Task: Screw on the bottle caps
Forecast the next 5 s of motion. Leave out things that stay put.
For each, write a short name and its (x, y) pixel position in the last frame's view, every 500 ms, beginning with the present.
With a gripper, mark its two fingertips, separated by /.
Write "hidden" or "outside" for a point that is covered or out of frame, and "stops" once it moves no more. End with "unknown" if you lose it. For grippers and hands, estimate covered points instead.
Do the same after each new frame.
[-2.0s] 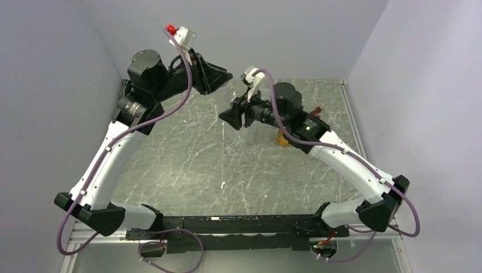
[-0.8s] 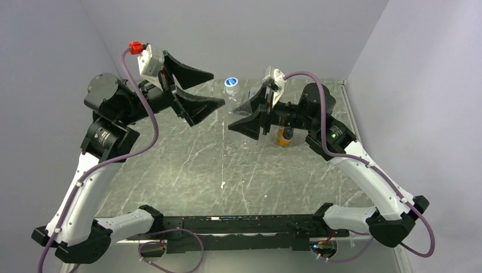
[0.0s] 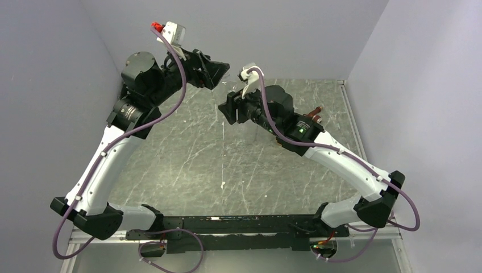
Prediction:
clear plastic bottle with blue and white cap: (232, 96) (230, 94) (231, 95) (232, 96) (232, 96) (233, 96) (236, 104) (235, 121) (238, 107) (234, 98) (232, 95)
robot's left gripper: (210, 57)/(228, 64) (218, 61)/(225, 64) (218, 64)/(230, 68) (219, 64)/(234, 70) (219, 64)/(233, 69) (220, 64)/(230, 66) (229, 73)/(233, 76) (235, 99)/(233, 108) (214, 69)/(228, 89) (209, 54)/(229, 65) (212, 58)/(228, 64)
robot's right gripper: (220, 106)/(233, 98) (218, 106)/(230, 99) (218, 105)/(230, 97) (218, 105)/(231, 97) (218, 105)/(230, 97) (218, 105)/(230, 97) (222, 116)/(229, 106) (228, 145)/(221, 132) (226, 120)/(230, 107) (220, 109)/(231, 101) (218, 105)/(231, 97)

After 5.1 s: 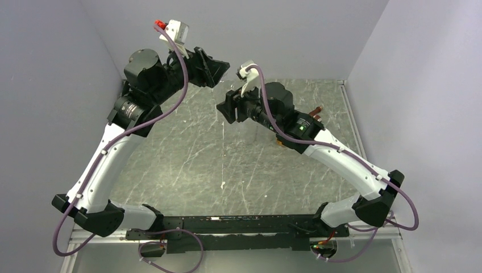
clear plastic bottle with blue and white cap: (231, 94) (231, 94) (234, 112) (236, 127) (234, 106) (227, 93) (227, 92) (229, 94) (233, 98) (236, 101) (238, 104)
robot's left gripper: (212, 58)/(228, 64) (218, 61)/(227, 64) (226, 73)/(230, 76) (228, 101)/(227, 110) (205, 66)/(221, 88) (200, 52)/(222, 58) (203, 60)/(223, 62) (207, 61)/(223, 63) (217, 64)/(224, 65) (227, 77)/(231, 82) (227, 84)/(230, 110)
robot's right gripper: (218, 105)/(230, 97) (218, 106)/(230, 98) (222, 117)/(228, 107) (228, 147)/(221, 134) (222, 120)/(227, 108) (213, 106)/(225, 98) (214, 105)/(226, 98) (214, 105)/(227, 97) (215, 105)/(228, 97) (224, 120)/(225, 110) (229, 124)/(226, 113)

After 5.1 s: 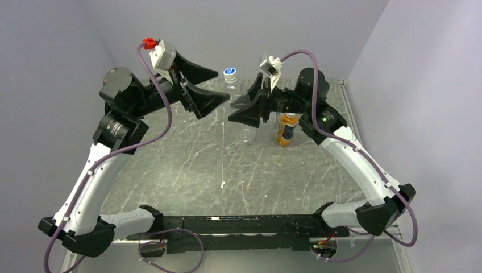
clear plastic bottle with blue and white cap: (239, 104) (235, 93) (232, 87) (232, 86) (232, 86) (232, 99) (231, 99) (229, 94) (226, 84) stops
robot's left gripper: (217, 73)/(229, 94) (203, 50)/(224, 56) (213, 53)/(229, 56) (217, 55)/(227, 57) (220, 56)/(226, 57) (224, 69)/(227, 73) (223, 77)/(224, 100) (202, 48)/(218, 59) (206, 50)/(221, 55) (212, 50)/(223, 53) (217, 49)/(225, 51)
robot's right gripper: (229, 116)/(230, 105) (222, 102)/(233, 95) (221, 97)/(233, 90) (220, 99)/(232, 92) (220, 96)/(232, 89) (221, 111)/(225, 101) (226, 118)/(223, 107) (217, 103)/(226, 94) (215, 92)/(227, 85) stops

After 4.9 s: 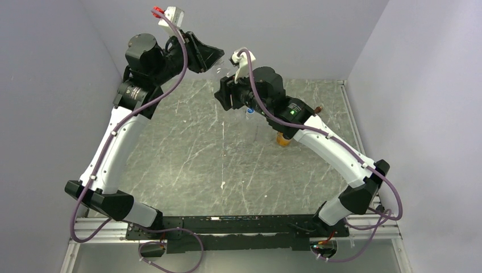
clear plastic bottle with blue and white cap: (227, 81) (227, 81) (232, 93) (231, 107) (231, 98) (225, 85) (224, 83) (223, 82) (225, 94) (227, 106) (225, 98)
robot's left gripper: (217, 49)/(223, 51) (219, 51)/(224, 53) (224, 59)/(228, 62) (225, 77)/(223, 85) (214, 62)/(220, 84) (201, 45)/(217, 49) (207, 49)/(218, 51) (213, 52)/(218, 52) (215, 62)/(219, 65) (221, 78)/(220, 85) (206, 55)/(217, 73)
robot's right gripper: (216, 95)/(228, 87) (216, 93)/(228, 86) (220, 102)/(228, 93) (225, 124)/(219, 112) (220, 110)/(223, 98) (214, 96)/(225, 88) (212, 95)/(224, 87) (212, 94)/(224, 87) (214, 106)/(221, 96) (218, 126)/(213, 115) (213, 111)/(217, 101)

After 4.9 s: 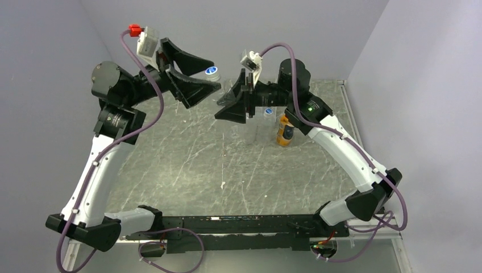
clear plastic bottle with blue and white cap: (226, 101) (223, 86) (222, 84) (222, 84) (224, 90) (227, 101) (227, 104) (226, 101) (224, 98) stops
robot's left gripper: (213, 63)/(220, 83) (199, 49)/(214, 52) (203, 54)/(216, 55) (207, 55)/(216, 56) (212, 62)/(216, 63) (216, 73)/(217, 78) (209, 64)/(217, 81) (211, 63)/(221, 72) (213, 67)/(220, 74) stops
robot's right gripper: (215, 115)/(216, 104) (211, 100)/(222, 91) (211, 98)/(223, 90) (211, 97)/(223, 89) (214, 102)/(223, 94) (219, 119)/(216, 108) (218, 118)/(218, 107) (217, 114)/(219, 104) (214, 111)/(218, 101) stops

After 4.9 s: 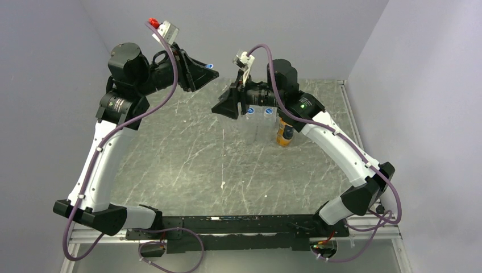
clear plastic bottle with blue and white cap: (223, 97) (222, 97) (221, 97) (218, 103) (224, 112) (226, 119) (226, 124) stops
robot's left gripper: (213, 69)/(218, 73) (209, 70)/(216, 75) (209, 70)/(214, 73) (207, 80)/(213, 83) (219, 95)/(225, 98) (218, 101)/(224, 104) (219, 107)/(225, 110) (220, 111)/(226, 114) (213, 110)/(228, 117) (208, 106)/(229, 114) (202, 84)/(226, 91)
robot's right gripper: (213, 108)/(219, 99) (213, 107)/(219, 98) (212, 107)/(220, 96) (228, 99)/(248, 89) (245, 96)/(268, 89) stops

